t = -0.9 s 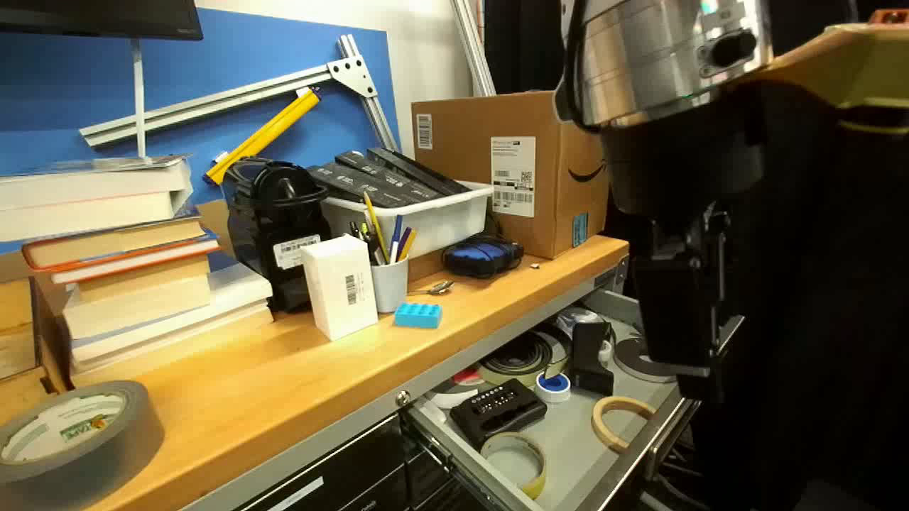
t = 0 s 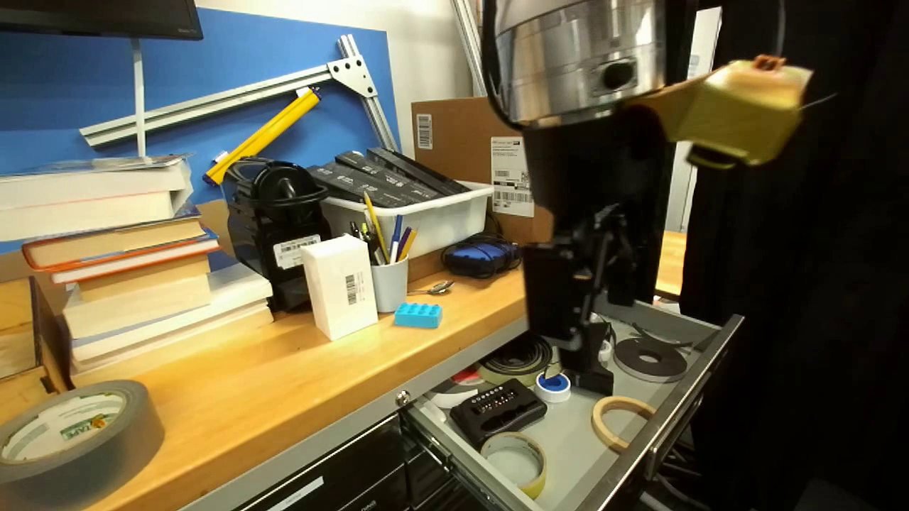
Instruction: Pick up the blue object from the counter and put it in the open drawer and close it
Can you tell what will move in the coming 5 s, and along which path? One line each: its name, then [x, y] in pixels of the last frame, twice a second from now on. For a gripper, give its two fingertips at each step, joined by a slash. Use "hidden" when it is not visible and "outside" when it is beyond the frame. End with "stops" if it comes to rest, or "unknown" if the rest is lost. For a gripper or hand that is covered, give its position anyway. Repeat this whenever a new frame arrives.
blue toy brick: [418, 315] [418, 315] [418, 315] [418, 315] [421, 316] [454, 331] [531, 395] [578, 448] [585, 463] [585, 463] hidden
grey metal drawer with black front: [571, 406] [571, 406] [571, 406] [571, 406] [571, 406] [571, 406] [571, 406] [571, 406] [571, 406] [564, 405] [527, 398]
gripper: [617, 301]/[577, 361] [488, 280]/[432, 318] [463, 285]/[413, 313] [457, 298]/[412, 324] [441, 310]/[412, 325] [448, 329]/[430, 338] [559, 377]/[538, 388] [629, 394]/[578, 417] [743, 450]/[694, 493] [712, 498]/outside [622, 458]/[555, 476]

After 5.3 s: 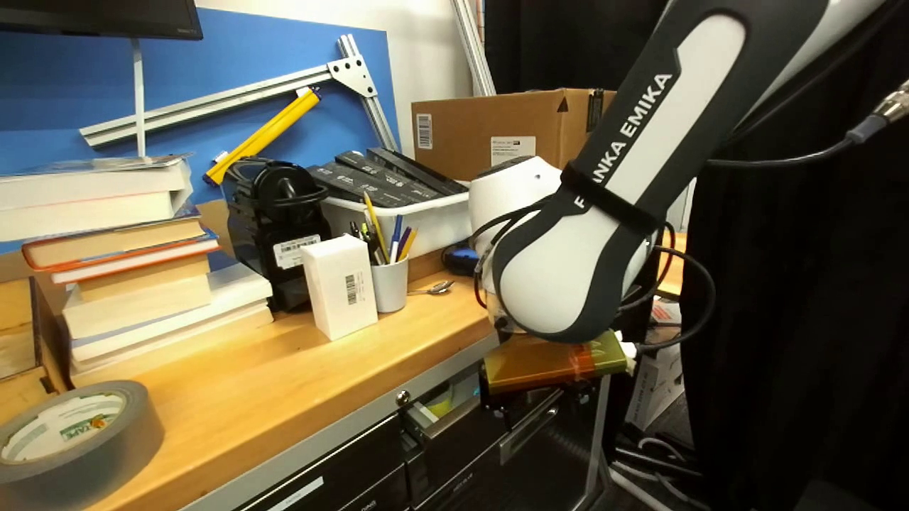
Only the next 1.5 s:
gripper: [574, 416]/[512, 428] [544, 377]/[486, 383] [513, 385]/[444, 395] [490, 402]/[402, 428]

